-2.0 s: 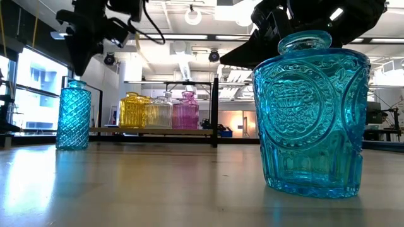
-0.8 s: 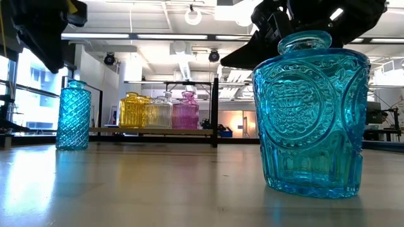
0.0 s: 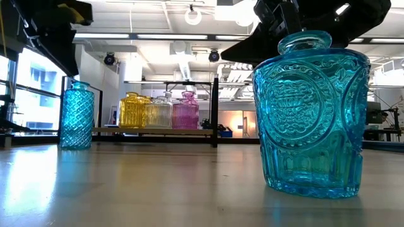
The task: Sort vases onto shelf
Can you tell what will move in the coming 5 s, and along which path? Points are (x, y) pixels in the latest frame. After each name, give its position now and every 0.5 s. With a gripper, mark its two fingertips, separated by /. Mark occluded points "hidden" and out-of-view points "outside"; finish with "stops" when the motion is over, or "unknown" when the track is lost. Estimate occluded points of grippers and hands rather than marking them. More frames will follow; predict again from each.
tall blue glass vase: (78, 116) (78, 116) (78, 116) (79, 117) (83, 108) (106, 77) (118, 89) (117, 106) stops
robot's left gripper: (74, 75)/(78, 75) (79, 80)/(83, 81) (81, 84)/(85, 85) (79, 93)/(82, 94) (84, 83)/(86, 83) (101, 53)/(107, 53) (116, 72)/(122, 73) (116, 86)/(122, 87) (118, 90)/(124, 90) (117, 92)/(123, 92) (118, 93)/(124, 94)

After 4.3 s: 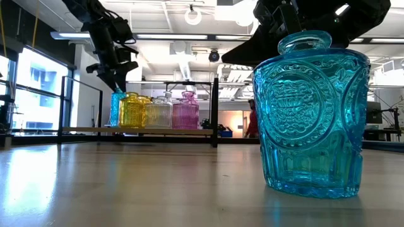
robot's left gripper: (116, 90)/(122, 90) (119, 93)/(125, 93) (117, 93)/(123, 93) (117, 92)/(125, 92) (116, 84)/(124, 84) (110, 64)/(114, 64) (123, 50)/(123, 49) (129, 64)/(129, 64) (129, 57)/(129, 57) (128, 54)/(128, 54) (129, 52)/(129, 52)
robot's right gripper: (222, 58)/(222, 58) (222, 58)/(222, 58) (222, 58)/(222, 58) (222, 58)/(222, 58) (222, 58)/(222, 58) (222, 57)/(222, 57) (220, 54)/(220, 54) (251, 59)/(253, 60) (300, 89)/(311, 88) (315, 102)/(333, 98) (313, 114)/(332, 112)

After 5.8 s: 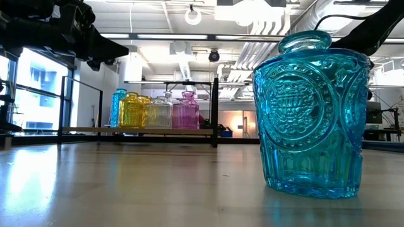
short blue diamond-patterned vase: hidden hidden hidden hidden hidden hidden hidden hidden hidden (134, 98) (137, 120)
robot's right gripper: (321, 117)/(326, 116) (318, 117)/(318, 117) (315, 108)/(328, 106) (315, 109)/(331, 107) (315, 118)/(328, 115) (316, 116)/(322, 115) (293, 113)/(299, 112) (261, 81)/(264, 83) (165, 37)/(169, 40) (129, 75)/(134, 75) (132, 98)/(136, 97)

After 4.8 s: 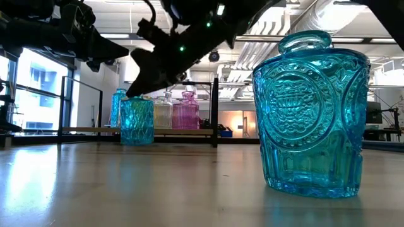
short blue diamond-patterned vase: (137, 119) (138, 124) (138, 125) (138, 125) (138, 125) (138, 125) (141, 125) (142, 125) (143, 125) (144, 125) (146, 125)
robot's left gripper: (129, 52)/(129, 52) (128, 50)/(128, 50) (127, 50)/(127, 49) (125, 52)/(125, 52) (131, 74)/(131, 72) (139, 89)/(140, 84) (145, 98)/(147, 95) (144, 91)/(147, 89) (143, 102)/(146, 101) (140, 104)/(140, 104) (138, 86)/(138, 86)
robot's right gripper: (131, 91)/(135, 91) (132, 100)/(137, 99) (123, 87)/(133, 84) (158, 79)/(159, 79) (212, 57)/(213, 57) (221, 55)/(221, 55) stops

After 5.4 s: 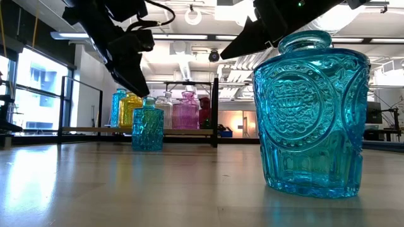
short blue diamond-patterned vase: (148, 125) (148, 125) (148, 125) (132, 108) (116, 91) (100, 74) (105, 92) (109, 100) (110, 105) (110, 108) (110, 109)
robot's left gripper: (145, 97)/(147, 94) (152, 101)/(155, 99) (153, 107)/(155, 106) (152, 100)/(154, 98) (124, 60)/(127, 58) (106, 60)/(110, 60) (108, 79)/(112, 80) (108, 88)/(113, 88) (111, 92)/(116, 93) (112, 92)/(117, 93) (112, 95)/(117, 96)

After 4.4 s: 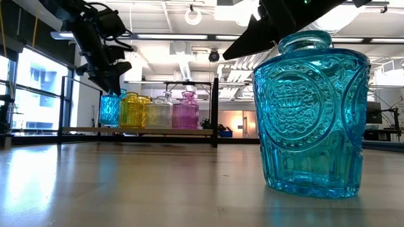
robot's left gripper: (113, 93)/(118, 93) (112, 94)/(117, 95) (113, 96)/(118, 97) (112, 95)/(119, 97) (111, 82)/(118, 83) (106, 94)/(107, 94) (108, 98)/(108, 98) (110, 96)/(110, 96) (110, 86)/(110, 86) (127, 60)/(127, 60) (134, 44)/(134, 44)
robot's right gripper: (224, 56)/(224, 56) (224, 56)/(224, 56) (225, 57)/(225, 57) (225, 57)/(225, 57) (225, 57)/(225, 57) (225, 57)/(225, 57) (225, 57)/(225, 57) (225, 57)/(225, 57) (226, 56)/(226, 56) (253, 20)/(253, 20) outside

